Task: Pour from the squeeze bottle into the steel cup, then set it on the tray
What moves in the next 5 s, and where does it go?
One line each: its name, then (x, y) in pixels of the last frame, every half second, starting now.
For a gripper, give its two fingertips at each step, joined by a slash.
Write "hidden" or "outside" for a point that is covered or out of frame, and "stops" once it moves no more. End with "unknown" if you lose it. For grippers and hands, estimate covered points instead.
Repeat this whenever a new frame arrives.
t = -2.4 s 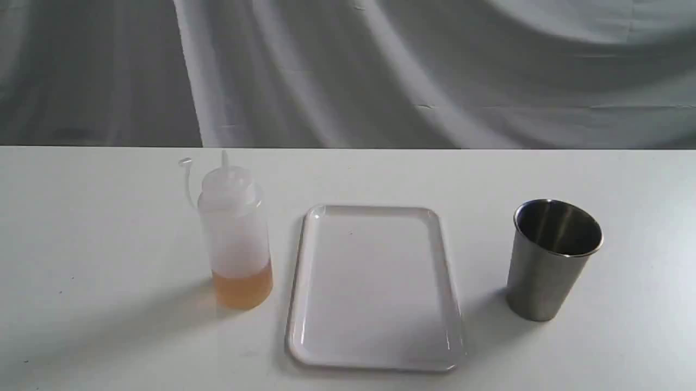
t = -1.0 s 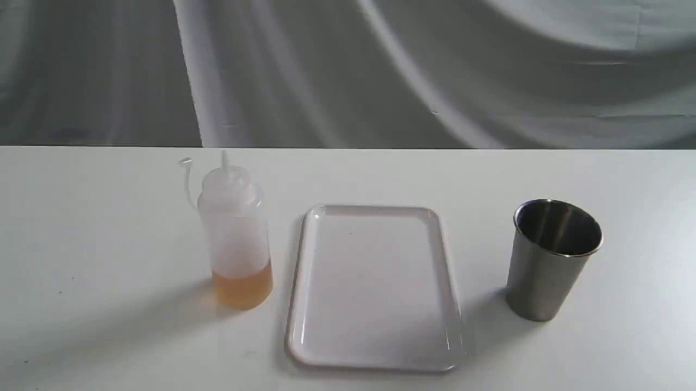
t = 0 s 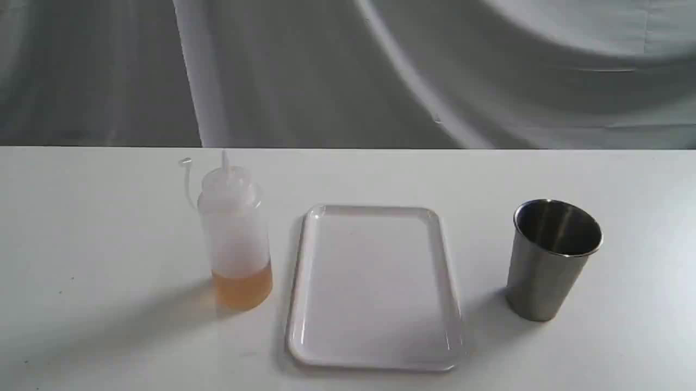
robot's right gripper: outside outside (240, 141)/(240, 141) (234, 234)/(234, 234) (243, 232)/(243, 232) (226, 237)/(268, 214) (206, 240)/(301, 193) (180, 249)/(268, 200) (203, 260)/(285, 217) (198, 250)/(277, 212) (192, 262)/(268, 225)

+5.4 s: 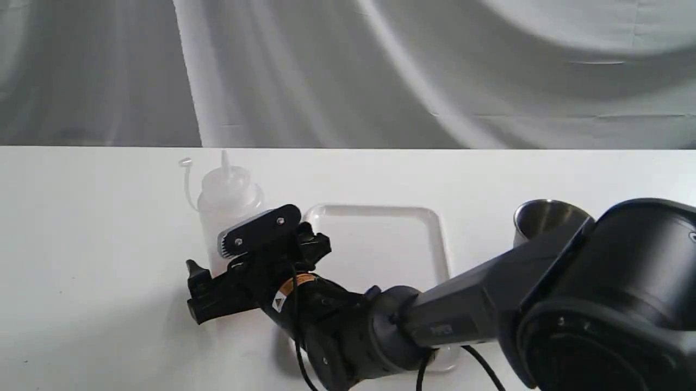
translucent squeeze bottle with amber liquid: (235, 237) (235, 237) (234, 236) (232, 235) (222, 229) (197, 165) (213, 90) (339, 73) (531, 113) (599, 97) (626, 104)
robot's right gripper: (195, 265)/(269, 229) (202, 259)/(276, 224) (189, 257)/(263, 221) (193, 254)/(255, 223) (199, 251)/(247, 227) (166, 204)/(220, 178) (151, 108)/(221, 80) (270, 98)/(348, 66) (453, 147)/(536, 120) (553, 117)/(651, 91) (538, 87)/(623, 62)

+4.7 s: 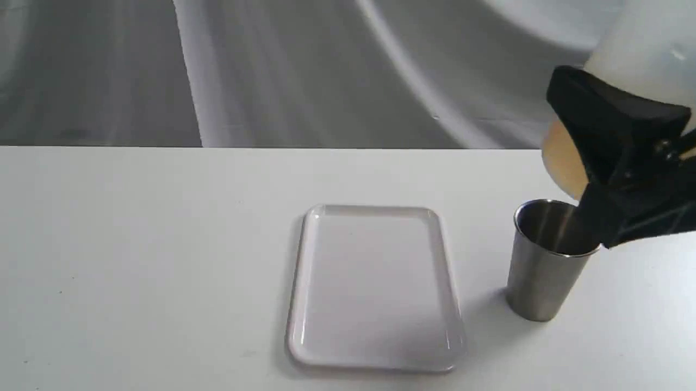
translucent squeeze bottle with amber liquid: (631, 89) (622, 117) hidden (689, 109) (678, 130) (675, 139) (676, 133) (674, 139) (671, 151) (673, 160) (676, 166)
robot's right gripper: (563, 75)/(664, 45) (553, 110)/(631, 92) outside (689, 181)/outside (670, 193)/outside outside outside outside outside outside outside

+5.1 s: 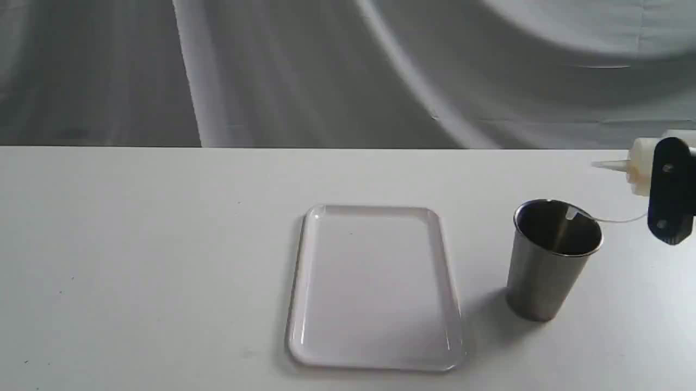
translucent squeeze bottle with amber liquid: (676, 167) (676, 173) (676, 176) (675, 179) (674, 181) (673, 181) (673, 181) (672, 179) (672, 169) (666, 166) (676, 141)

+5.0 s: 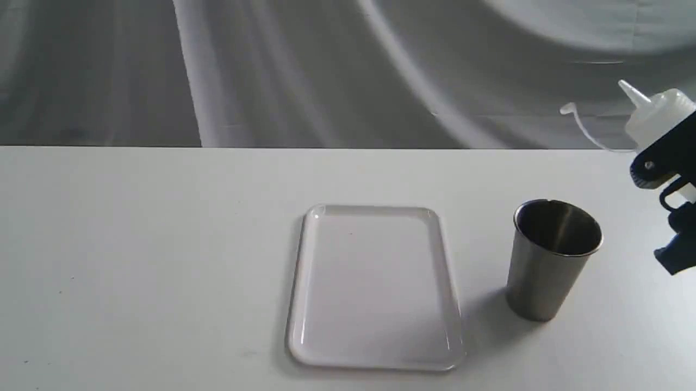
translucent squeeze bottle with amber liquid: (676, 141) hidden hidden hidden hidden (590, 36) (454, 80) (400, 146) (392, 180) (391, 205) (390, 220)
robot's right gripper: outside outside outside (634, 97)/outside (575, 77)/(647, 65) outside (372, 93)/(441, 56) (336, 173)/(395, 141) (333, 218)/(388, 191) (338, 225)/(391, 207) (349, 243)/(401, 229)

